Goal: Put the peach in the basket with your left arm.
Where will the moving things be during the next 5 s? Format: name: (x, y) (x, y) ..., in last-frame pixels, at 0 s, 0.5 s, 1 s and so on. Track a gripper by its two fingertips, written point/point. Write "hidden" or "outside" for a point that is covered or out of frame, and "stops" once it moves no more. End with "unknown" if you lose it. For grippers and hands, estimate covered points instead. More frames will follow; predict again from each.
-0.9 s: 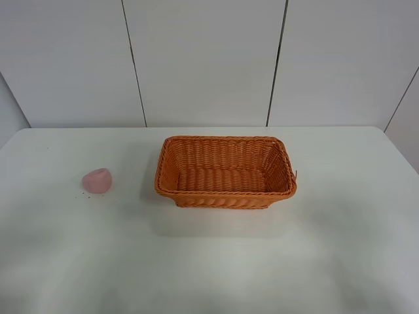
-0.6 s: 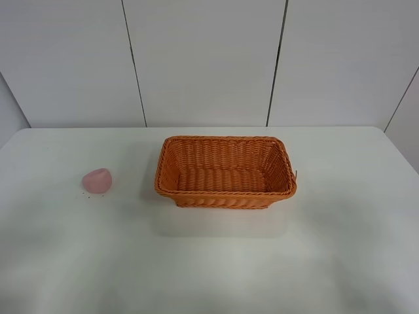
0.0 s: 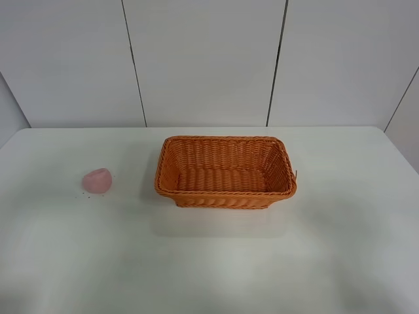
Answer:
pink peach: (98, 181) (98, 181) (98, 181) (96, 180) (88, 159) (98, 136) (143, 153) (187, 169) (215, 183) stops
black gripper: outside (31, 145)/(71, 148) (77, 160)/(107, 161) (83, 172)/(102, 175) (78, 156)/(91, 162) (86, 132)/(101, 139) (131, 148)/(148, 157) (176, 164)/(194, 175) (202, 174)/(227, 186) (189, 129)/(218, 137) (113, 121)/(142, 125)

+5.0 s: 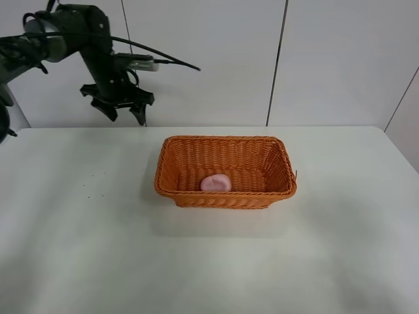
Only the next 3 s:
black gripper: (113, 121)/(142, 125) (74, 124)/(102, 122) (46, 132)/(77, 131) (0, 170)/(29, 168) outside outside outside

